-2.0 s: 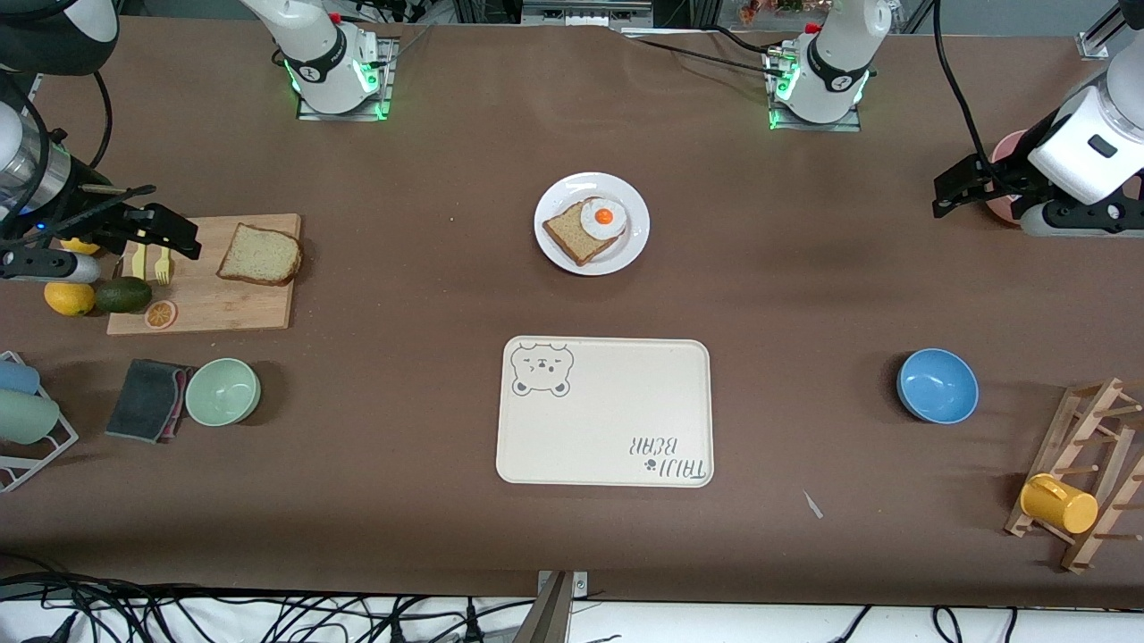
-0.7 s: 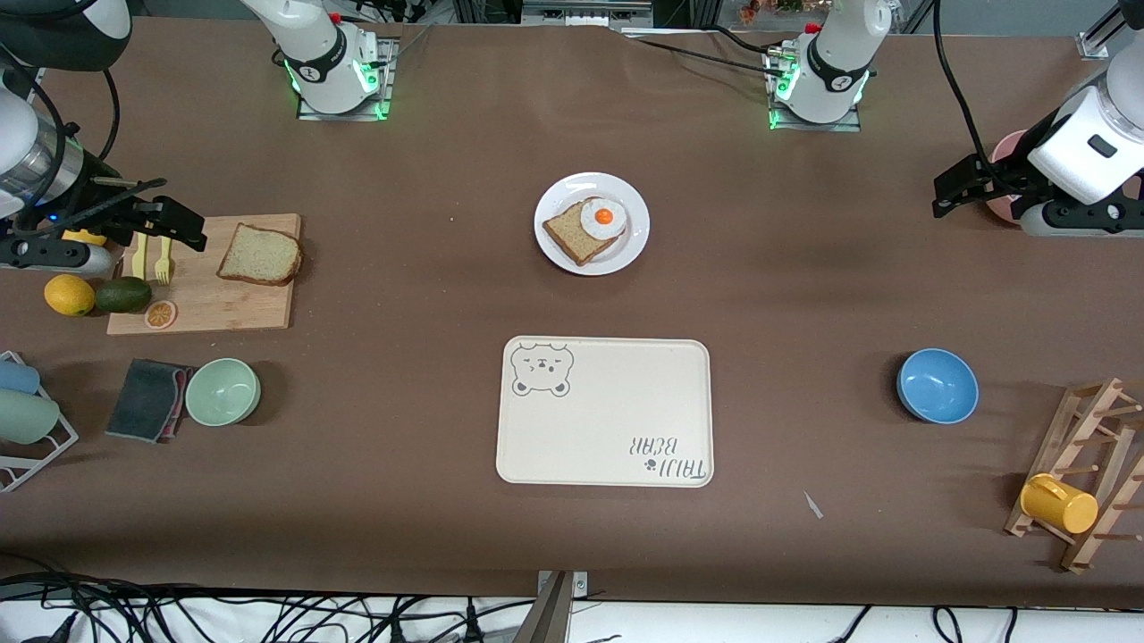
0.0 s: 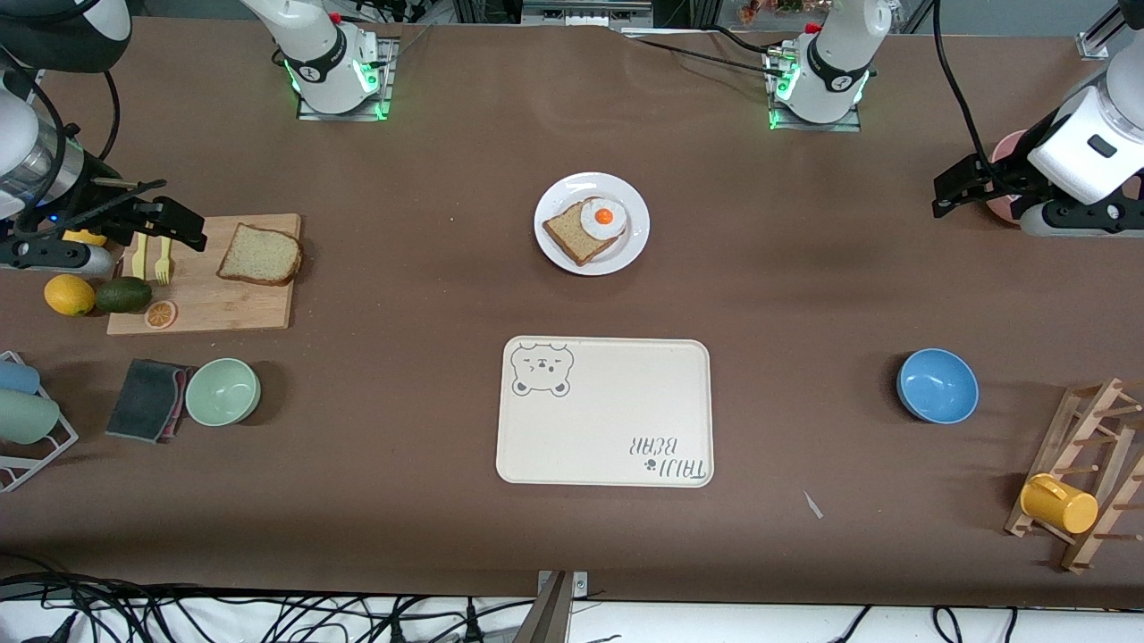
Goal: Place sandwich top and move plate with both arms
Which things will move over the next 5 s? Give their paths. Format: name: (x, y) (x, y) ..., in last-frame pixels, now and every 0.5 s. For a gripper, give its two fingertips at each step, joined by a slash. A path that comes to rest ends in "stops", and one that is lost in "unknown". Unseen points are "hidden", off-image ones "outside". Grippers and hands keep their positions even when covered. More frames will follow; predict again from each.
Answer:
robot's left gripper: (936, 210)/(1008, 211) (936, 210)/(1008, 211) (936, 210)/(1008, 211) (930, 209)/(1002, 211) (912, 211)/(982, 215) stops
robot's right gripper: (132, 239)/(199, 245) (132, 239)/(199, 245) (132, 239)/(199, 245) (163, 246)/(226, 252) (210, 266)/(266, 276) (255, 269)/(306, 281) (268, 266)/(318, 275) (261, 258)/(311, 264) (261, 252)/(306, 261) (276, 254)/(294, 259) (283, 256)/(287, 258)

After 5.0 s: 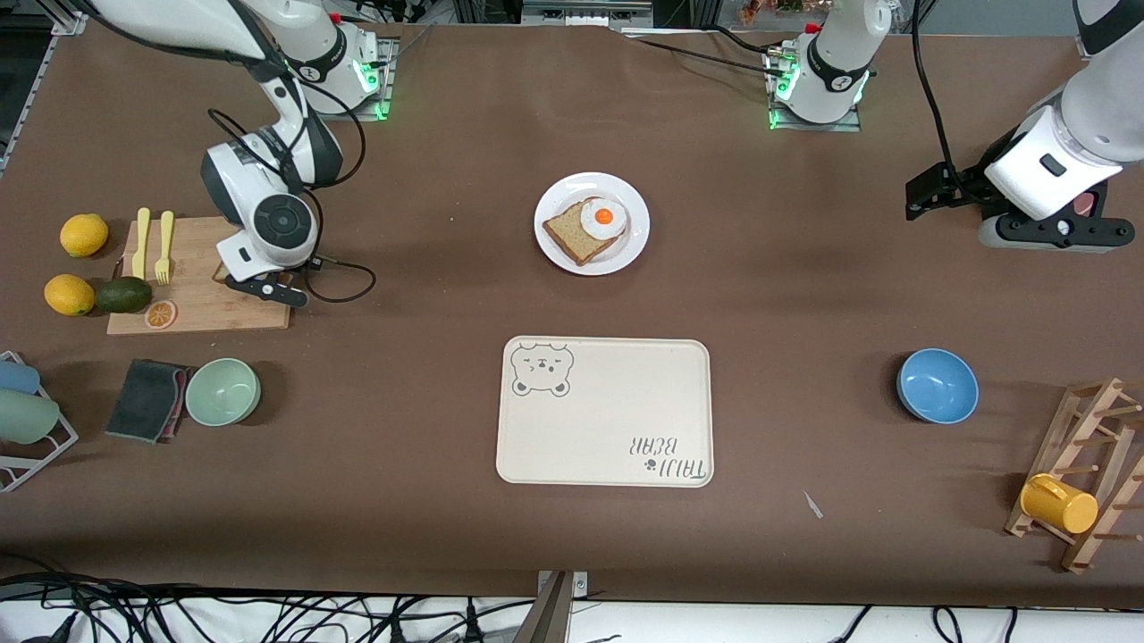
pale top bread slice: (248, 254) hidden (395, 238) (519, 184) (560, 173) (566, 185) (571, 196) (577, 202) (585, 200) (602, 218) (604, 218)
robot's left gripper: (910, 212)/(980, 217) (910, 212)/(980, 217) (909, 213)/(979, 218) (906, 219)/(975, 223) (905, 220)/(974, 224) (905, 220)/(974, 225) (905, 220)/(974, 225) (905, 221)/(974, 225) (908, 223)/(976, 227) (925, 230)/(993, 231) (904, 226)/(969, 230)
robot's right gripper: (280, 258)/(285, 259) (319, 231)/(323, 232) (410, 205)/(413, 206) (542, 145)/(545, 144) (574, 138)/(577, 137) (576, 171)/(579, 170) (587, 182)/(590, 182) (594, 176)/(597, 176) (587, 179)/(603, 178) (570, 193)/(620, 189) (492, 231)/(549, 227)

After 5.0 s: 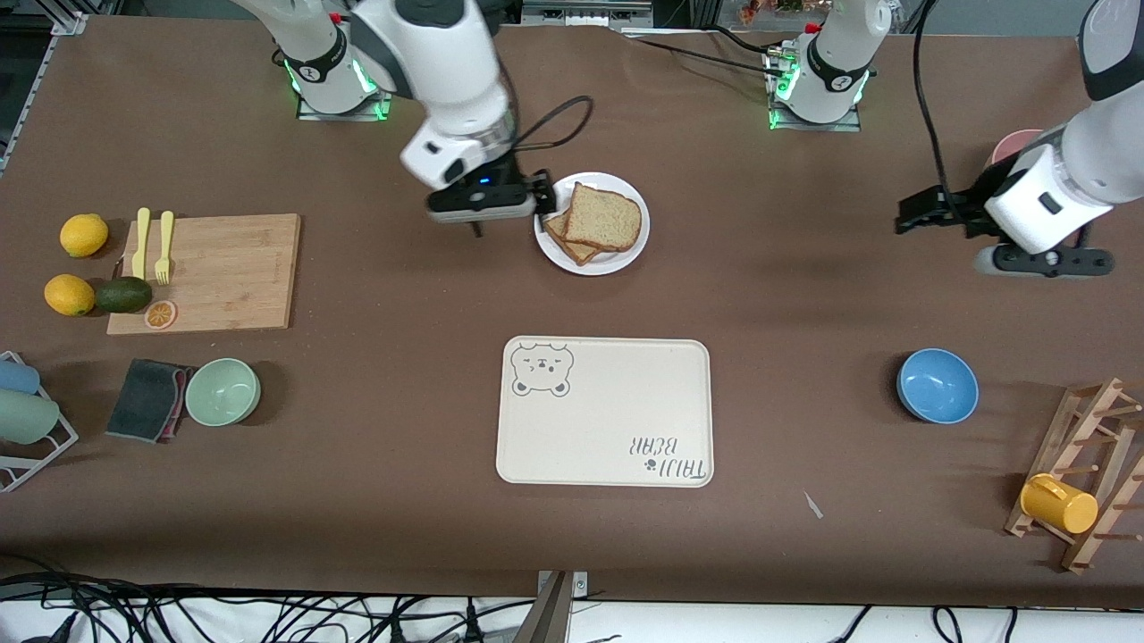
robot's left gripper: (897, 225)/(961, 230) (788, 244)/(830, 254) (724, 249)/(755, 267) (670, 264)/(695, 282) (642, 267)/(665, 286) (627, 266)/(643, 283) (621, 262)/(633, 274) (616, 255)/(625, 265) stops
robot's right gripper: (482, 233)/(540, 229) (302, 256)/(363, 253) (187, 241)/(248, 244) (124, 205)/(187, 211) (107, 203)/(173, 206) (108, 200)/(175, 204) (110, 201)/(177, 204) (102, 206)/(171, 209) stops

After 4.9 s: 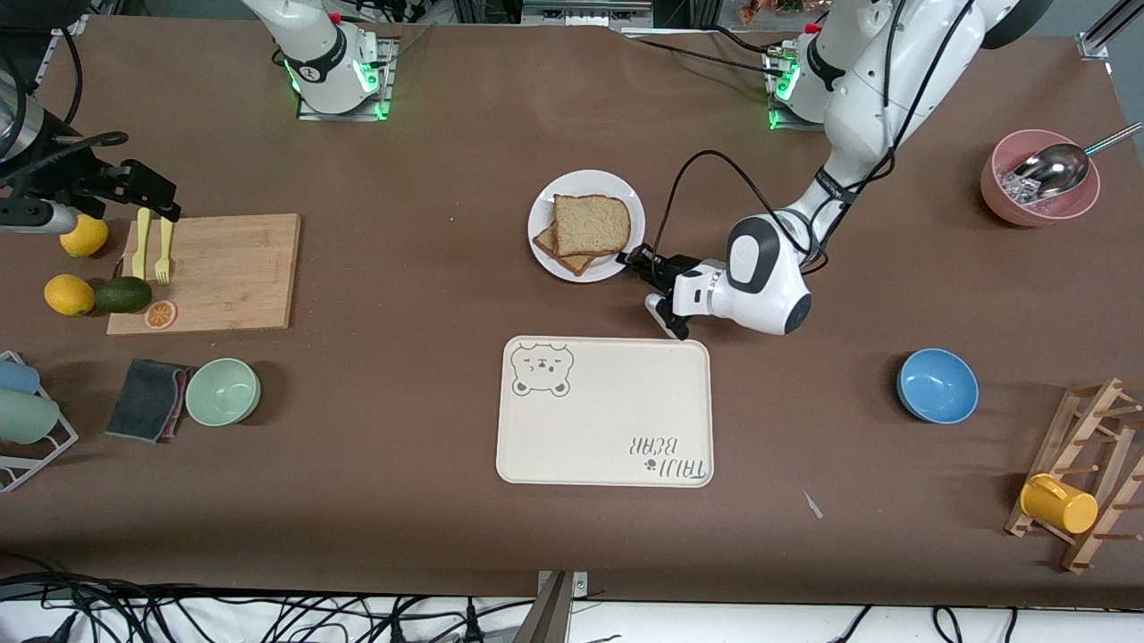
pale top bread slice: (590, 225) (598, 240) (601, 312) (605, 362) (609, 394) stops
white plate: (586, 227) (591, 242) (594, 313) (598, 361) (603, 392) stops
brown bottom bread slice: (572, 241) (577, 258) (584, 330) (590, 379) (597, 408) stops
robot's left gripper: (618, 257)/(619, 259) (628, 274)/(629, 276) (640, 337)/(640, 338) (652, 399)/(653, 399) (654, 412)/(655, 412) (652, 412)/(654, 412) (653, 414)/(666, 420) (680, 419)/(705, 434) (730, 390)/(770, 410) (799, 358)/(853, 376) (874, 344)/(942, 359)

